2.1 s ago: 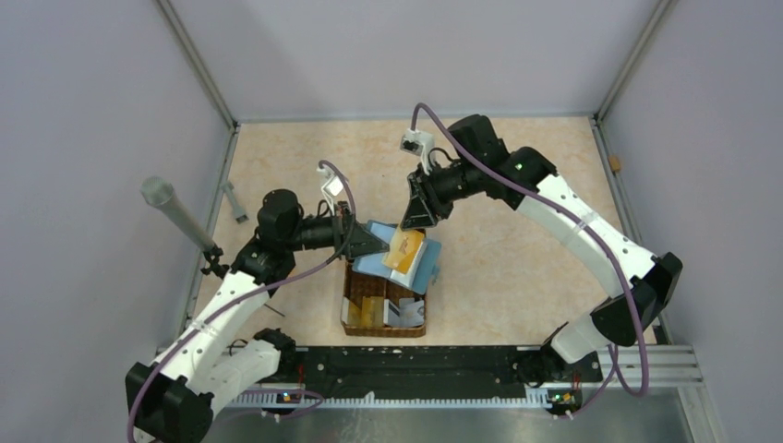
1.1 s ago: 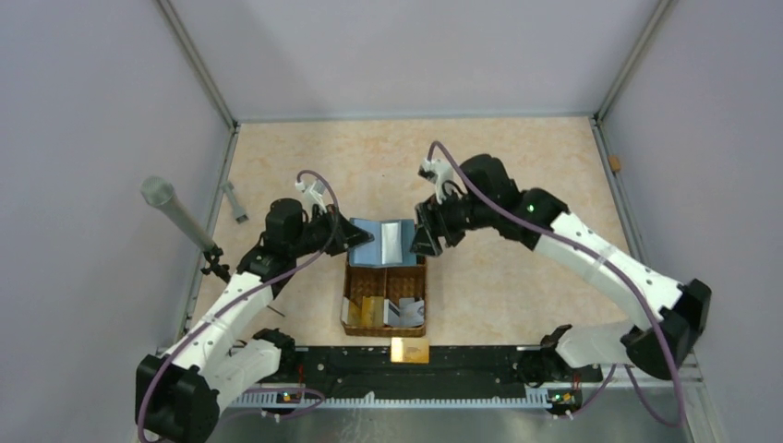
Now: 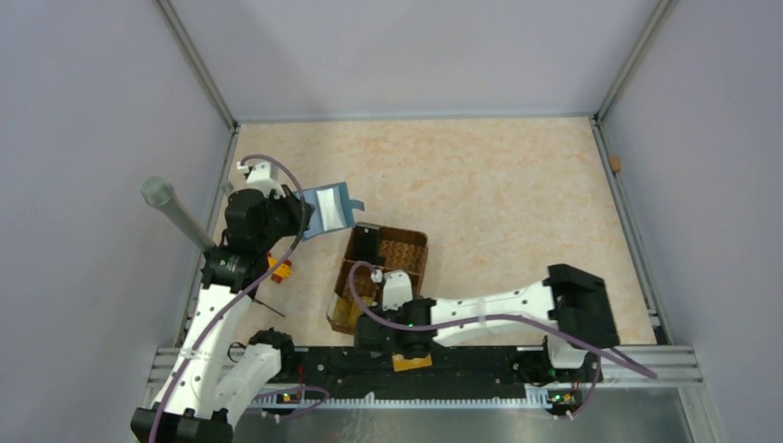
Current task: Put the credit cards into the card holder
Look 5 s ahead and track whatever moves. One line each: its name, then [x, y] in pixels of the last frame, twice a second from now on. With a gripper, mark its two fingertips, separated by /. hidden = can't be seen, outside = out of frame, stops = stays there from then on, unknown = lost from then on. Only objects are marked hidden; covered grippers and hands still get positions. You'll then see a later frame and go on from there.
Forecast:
gold credit card: [411, 359] hidden hidden hidden hidden hidden [412, 359] [412, 359] hidden hidden [442, 351]
robot's right gripper: [379, 340]/[410, 333] [384, 358]/[421, 352] [394, 364]/[432, 357] [391, 367]/[428, 358] [393, 368]/[431, 358] [394, 367]/[431, 355] [400, 369]/[437, 357] [402, 367]/[438, 358] [408, 366]/[439, 359] [431, 354]/[457, 350] [435, 337]/[470, 327]

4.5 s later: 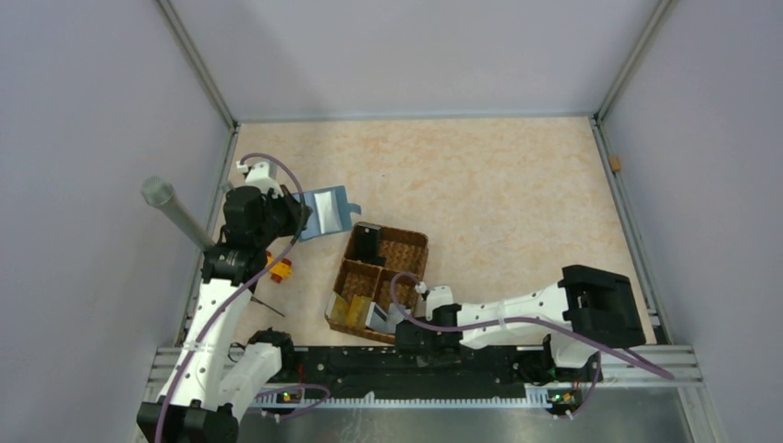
robot's right gripper: [429, 355]/[455, 351] [435, 337]/[470, 328] [431, 340]/[468, 336] [424, 346]/[461, 345] [422, 353]/[460, 351] [421, 354]/[458, 352] [428, 352]/[456, 352] [433, 341]/[463, 341] [419, 293]/[453, 289] [418, 239]/[445, 228] [399, 219]/[411, 208]

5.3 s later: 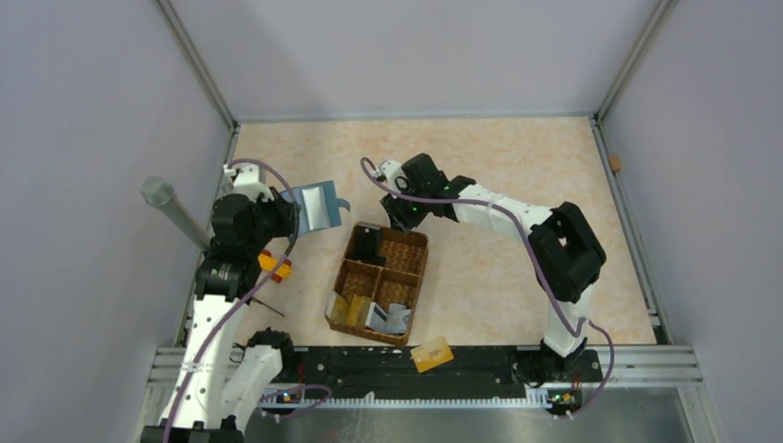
blue card holder: [310, 208] [310, 208] [310, 208] [310, 208] [310, 208] [311, 209] [317, 217] [336, 254] [357, 288] [373, 302] [376, 306]
brown wicker basket: [378, 283] [378, 283] [381, 277] [387, 262] [399, 241] [405, 232] stops
black credit card: [367, 242] [367, 242] [376, 236] [392, 224] [412, 209] [422, 204] stops
robot's left gripper: [295, 206]/[296, 206] [295, 206]/[296, 206] [295, 206]/[297, 206] [295, 206]/[296, 206] [295, 206]/[296, 206] [295, 206]/[296, 206] [302, 211]/[303, 210] [322, 250]/[323, 250] [340, 284]/[341, 283] [362, 299]/[363, 299] [361, 301]/[368, 298]
robot's right gripper: [392, 228]/[399, 220] [392, 228]/[393, 226] [399, 226]/[399, 226] [422, 214]/[423, 214] [442, 205]/[442, 205] [453, 203]/[454, 203] [428, 188]/[451, 182] [426, 199]/[449, 190] [432, 197]/[454, 189] [434, 195]/[453, 188] [437, 188]/[453, 182]

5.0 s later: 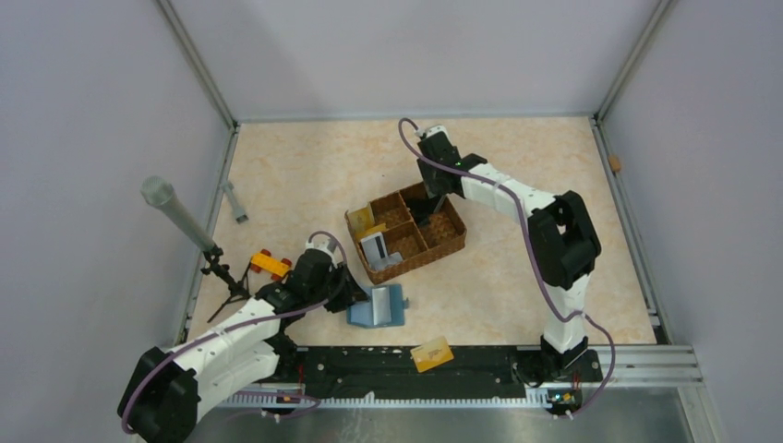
black credit card: [423, 204] [423, 204] [423, 204] [423, 204] [425, 205] [426, 205] [426, 204] [428, 198] [430, 187] [431, 177] [428, 191]
robot's left gripper: [360, 301]/[369, 297] [350, 298]/[370, 290] stops
robot's right gripper: [437, 188]/[453, 182] [434, 189]/[451, 183] [430, 192]/[449, 184] [437, 192]/[453, 185] [440, 191]/[450, 187] [440, 189]/[451, 184] [441, 187]/[447, 185] [441, 184]/[444, 183] [438, 179]/[438, 179] [435, 169]/[435, 169] [431, 184]/[431, 184]

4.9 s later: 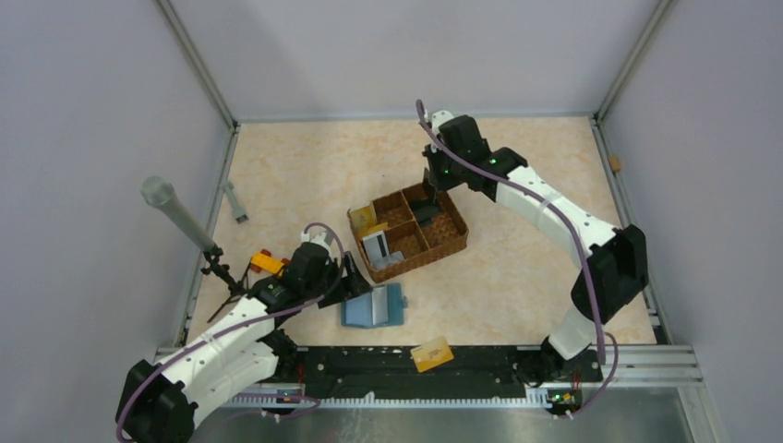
blue card holder: [372, 306] [365, 306] [360, 306] stops
black credit card: [429, 186] [417, 225] [407, 256] [398, 275] [389, 291] [387, 284] [385, 283] hidden hidden hidden hidden
robot's left gripper: [346, 296]/[371, 288] [334, 294]/[363, 284] [338, 295]/[366, 286] [366, 267]/[384, 277] [387, 281]/[387, 281] [381, 270]/[381, 270] [370, 264]/[380, 268] [311, 273]/[339, 258] [285, 282]/[311, 260] [285, 286]/[309, 264] [287, 290]/[312, 268]
robot's right gripper: [431, 180]/[431, 180] [421, 230]/[421, 230] [413, 241]/[413, 241] [399, 265]/[399, 265] [391, 276]/[392, 273] [389, 276]/[395, 264] [382, 266]/[382, 266] [355, 297]/[355, 297] [342, 302]/[342, 302] stops

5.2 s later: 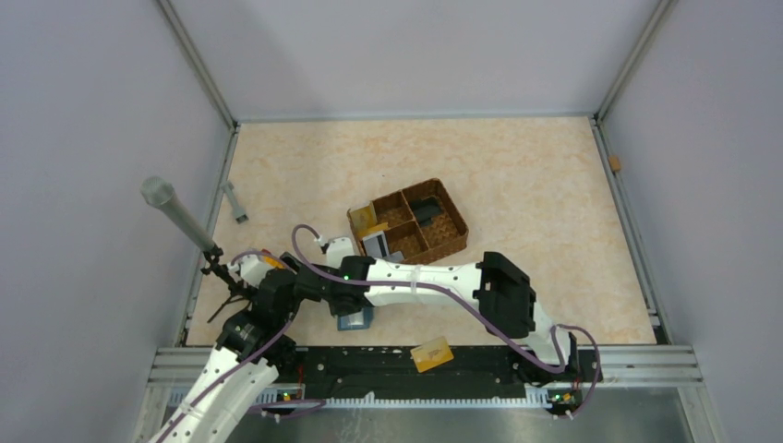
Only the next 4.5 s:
blue card holder: [355, 308] [355, 308] [354, 308] [354, 308] [356, 304] [361, 302] [387, 307] [407, 308] stops
black credit card: hidden hidden hidden hidden hidden hidden [392, 308] [413, 312] stops
robot's left gripper: [287, 291]/[312, 269] [286, 292]/[311, 270] [282, 300]/[308, 278] [280, 305]/[306, 282] [280, 306]/[306, 284] [317, 292]/[344, 281] [339, 296]/[360, 290] [358, 304]/[371, 298] [375, 306]/[383, 302] [384, 311]/[386, 310]
robot's right gripper: [347, 305]/[347, 305] [344, 308]/[344, 308] [346, 310]/[346, 310] [348, 311]/[348, 311] [356, 299]/[356, 299] [368, 293]/[368, 293] [395, 300]/[395, 300] [417, 303]/[417, 303] stops

